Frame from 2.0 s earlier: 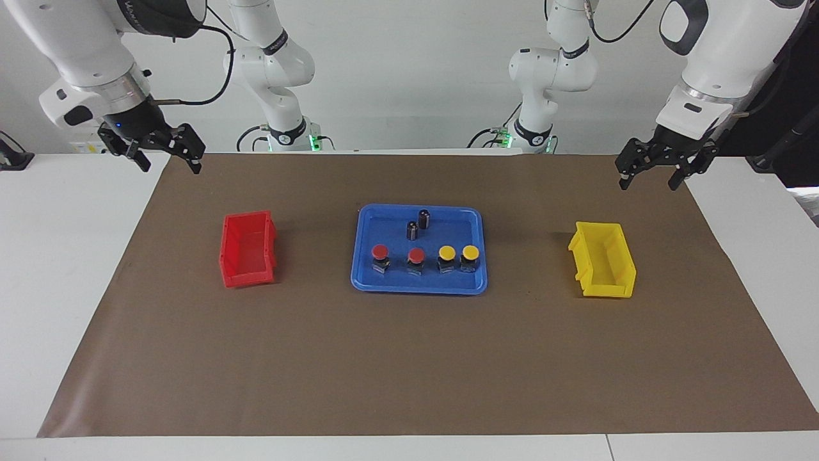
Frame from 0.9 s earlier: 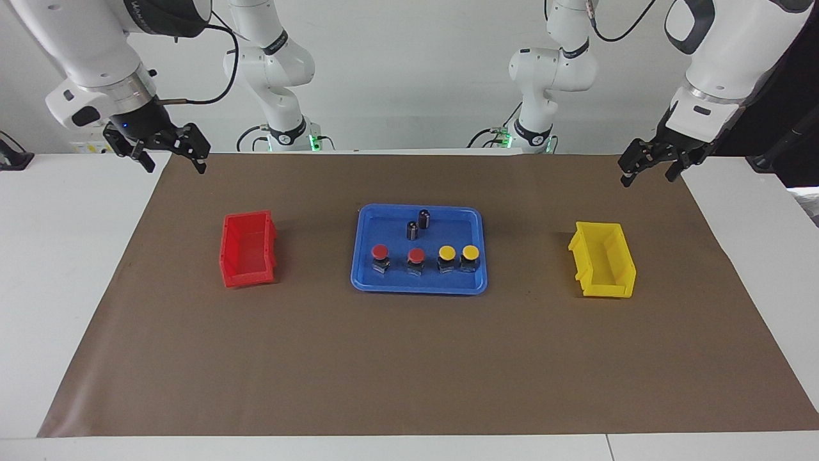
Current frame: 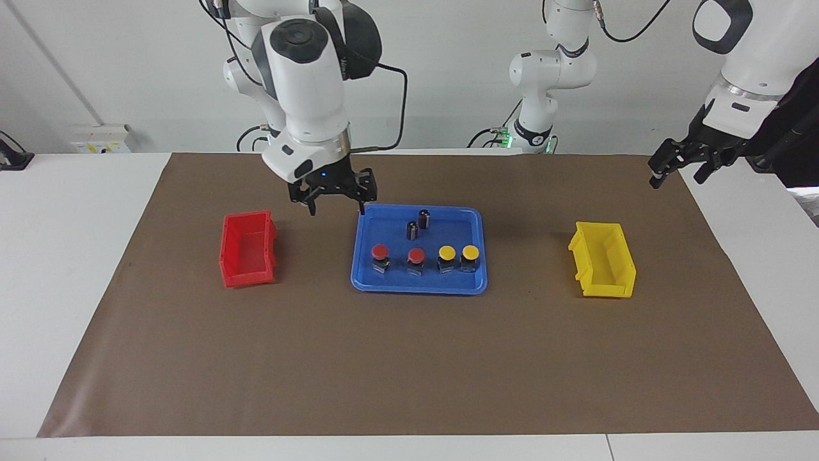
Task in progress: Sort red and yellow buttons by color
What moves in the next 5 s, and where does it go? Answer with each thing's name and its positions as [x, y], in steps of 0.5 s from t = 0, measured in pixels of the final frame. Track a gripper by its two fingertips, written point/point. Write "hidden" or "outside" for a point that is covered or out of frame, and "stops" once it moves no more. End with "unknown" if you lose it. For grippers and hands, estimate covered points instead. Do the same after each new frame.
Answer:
red push button: [380, 259] [380, 259] [380, 259] [380, 259] [380, 259] [380, 260] [332, 240] [244, 215] [241, 223] [251, 229] [252, 229]
yellow push button: [470, 259] [470, 259] [470, 259] [470, 259] [470, 259] [470, 259] [470, 259] [470, 259] [470, 259] [479, 246] [552, 232]
robot's left gripper: [658, 184]/[699, 179] [652, 186]/[694, 181] [623, 191]/[666, 189] [609, 198]/[650, 197] [550, 221]/[590, 221] [481, 247]/[519, 248] [462, 254]/[488, 254] [457, 251]/[480, 252] [461, 255]/[482, 256] [467, 244]/[483, 244] [563, 231]/[580, 230]
robot's right gripper: [313, 212]/[358, 211] [351, 240]/[392, 240] [356, 253]/[393, 253] [360, 257]/[391, 256] [366, 255]/[393, 254] [372, 255]/[387, 255] [324, 237]/[341, 236] [218, 208]/[235, 205] [232, 220]/[247, 217] [242, 228]/[257, 225] [242, 230]/[257, 227]

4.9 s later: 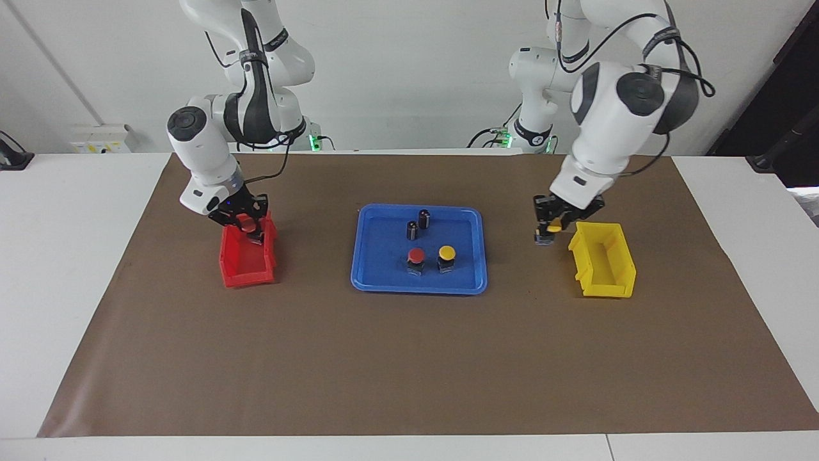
red push button: [416, 261] [416, 261] [416, 261] [416, 261] [416, 261] [416, 261] [416, 261] [415, 261] [413, 259] [377, 254] [292, 243]
yellow push button: [549, 232] [576, 238] [604, 244] stops
robot's left gripper: [546, 228]/[563, 227] [621, 244]/[638, 243] [606, 241]/[621, 241] [601, 245]/[616, 244] [599, 243]/[621, 242] [621, 203]/[658, 203] [631, 180]/[675, 181] [628, 182]/[672, 184] [629, 184]/[674, 186] [547, 228]/[587, 227] [447, 254]/[484, 252]
robot's right gripper: [243, 230]/[258, 226] [241, 230]/[256, 227] [236, 231]/[258, 226] [246, 227]/[276, 221] [367, 237]/[398, 234] [415, 260]/[442, 259] [405, 263]/[431, 262] [403, 262]/[428, 261] [406, 262]/[422, 261] [359, 242]/[376, 242] [237, 227]/[255, 226]

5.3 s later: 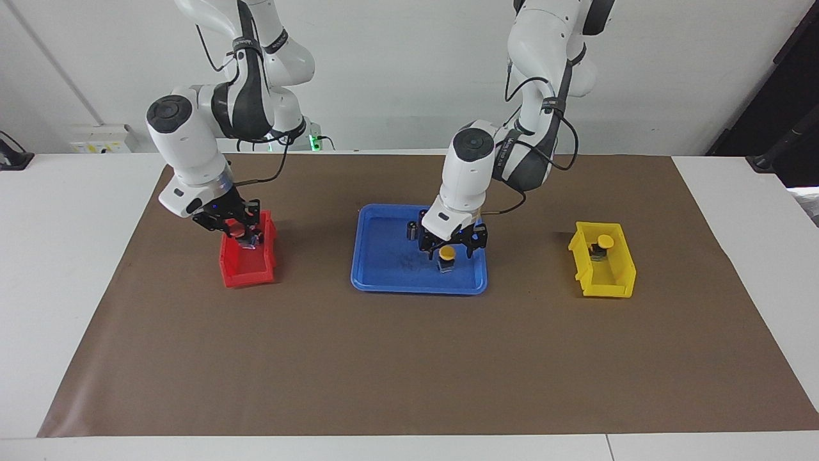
yellow push button: [447, 259] [447, 259] [447, 259] [476, 252] [538, 250] [610, 262] [632, 270] [621, 271] [613, 274] stops
robot's left gripper: [432, 258]/[467, 256] [436, 261]/[462, 258] [437, 258]/[458, 255] [441, 258]/[457, 256] [544, 247]/[561, 243] [649, 262]/[666, 259] [631, 267]/[648, 264] [620, 266]/[636, 264] [610, 273]/[626, 270] [601, 264]/[639, 259] [604, 210]/[648, 207]
robot's right gripper: [231, 236]/[249, 233] [236, 244]/[253, 242] [237, 250]/[253, 247] [237, 251]/[255, 248] [215, 238]/[246, 234] [171, 177]/[220, 171] [136, 166]/[185, 164] [130, 165]/[177, 164] stops

